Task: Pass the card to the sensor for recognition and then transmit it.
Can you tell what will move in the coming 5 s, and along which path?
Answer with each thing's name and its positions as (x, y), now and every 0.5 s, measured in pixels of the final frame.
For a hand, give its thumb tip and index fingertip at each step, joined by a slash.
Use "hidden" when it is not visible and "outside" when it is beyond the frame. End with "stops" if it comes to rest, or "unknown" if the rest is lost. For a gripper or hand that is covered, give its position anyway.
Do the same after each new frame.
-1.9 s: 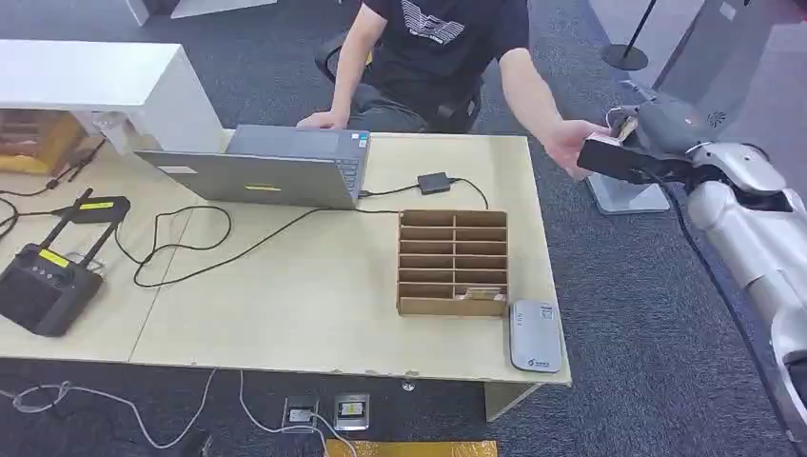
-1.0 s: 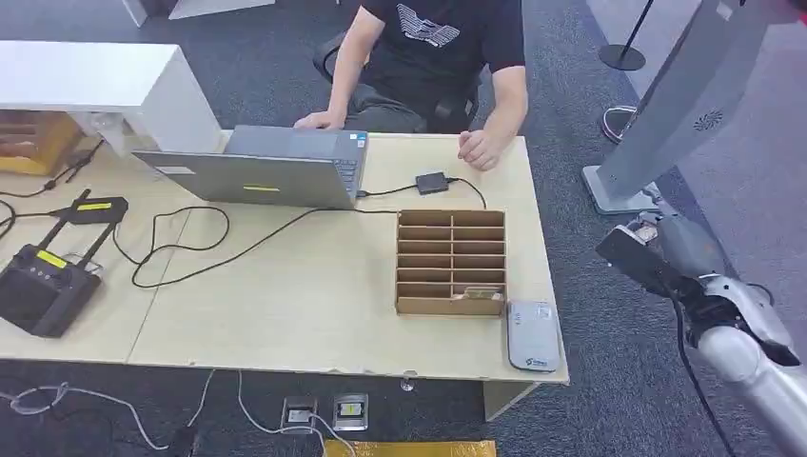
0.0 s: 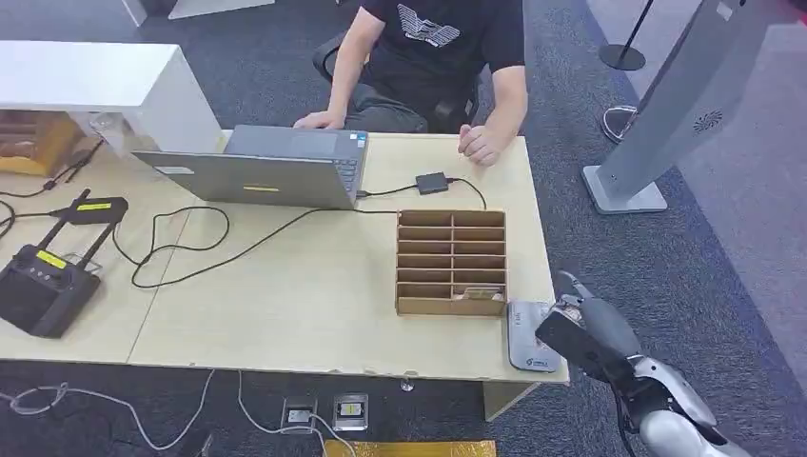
printed ID card: (564, 321) (555, 344) (556, 356) (571, 310) (584, 188) (523, 113) (457, 132) (447, 135) (434, 135) (423, 138) (411, 142)
robot hand: (567, 319)/(557, 304) (565, 338)/(560, 322) (567, 350)/(563, 333) (582, 303)/(573, 288) (591, 187)/(577, 174) (528, 114)/(518, 98) (461, 134)/(455, 117) (459, 150)/(464, 115) (475, 192)/(488, 138) (503, 256)/(517, 190) (522, 311)/(537, 236)
human hand on the right: (463, 128)/(462, 149) (464, 126)/(461, 148) (463, 127)/(460, 149) (463, 127)/(460, 149) (467, 121)/(465, 142) (450, 109)/(454, 124) (432, 117)/(432, 125) (440, 131)/(440, 138) (427, 132)/(435, 142) (416, 134)/(422, 146) (406, 136)/(412, 149)

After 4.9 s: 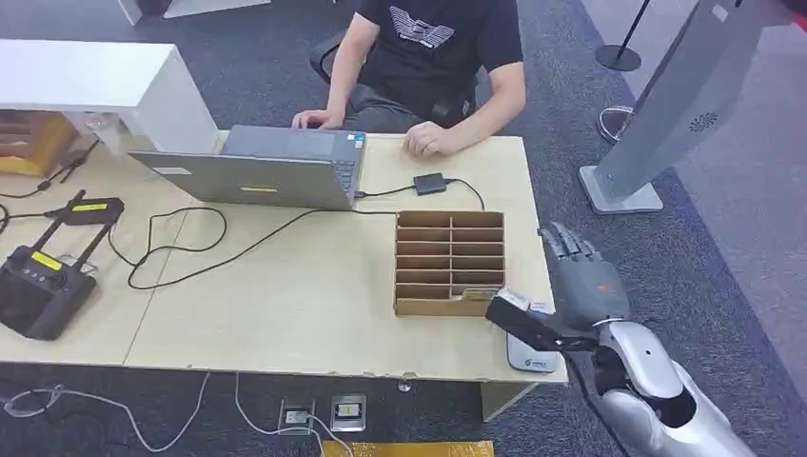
tan key card: (479, 295) (479, 295) (479, 295) (479, 295) (479, 295) (479, 295) (479, 295) (478, 295) (475, 292) (482, 283) (511, 234)
robot hand: (525, 307)/(541, 231) (513, 320)/(526, 245) (503, 319)/(517, 244) (495, 320)/(510, 249) (489, 318)/(500, 247) (480, 317)/(486, 247) (474, 315)/(476, 251) (480, 304)/(479, 266) (482, 292)/(483, 275) (490, 279)/(490, 262) (522, 231)/(520, 215)

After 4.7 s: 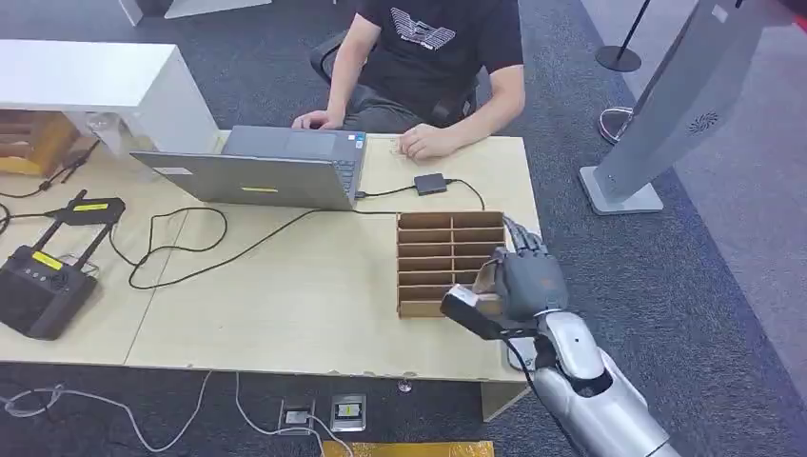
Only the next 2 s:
tan key card: (487, 276) (528, 206) (541, 160) (517, 158) (485, 158)
robot hand: (496, 271)/(496, 254) (540, 204)/(536, 189) (554, 160)/(548, 146) (528, 160)/(527, 144) (513, 181)/(529, 135)
human hand on the right: (401, 138)/(403, 151) (411, 134)/(415, 146) (450, 124)/(465, 143) (488, 137)/(510, 149) (481, 151)/(491, 158)

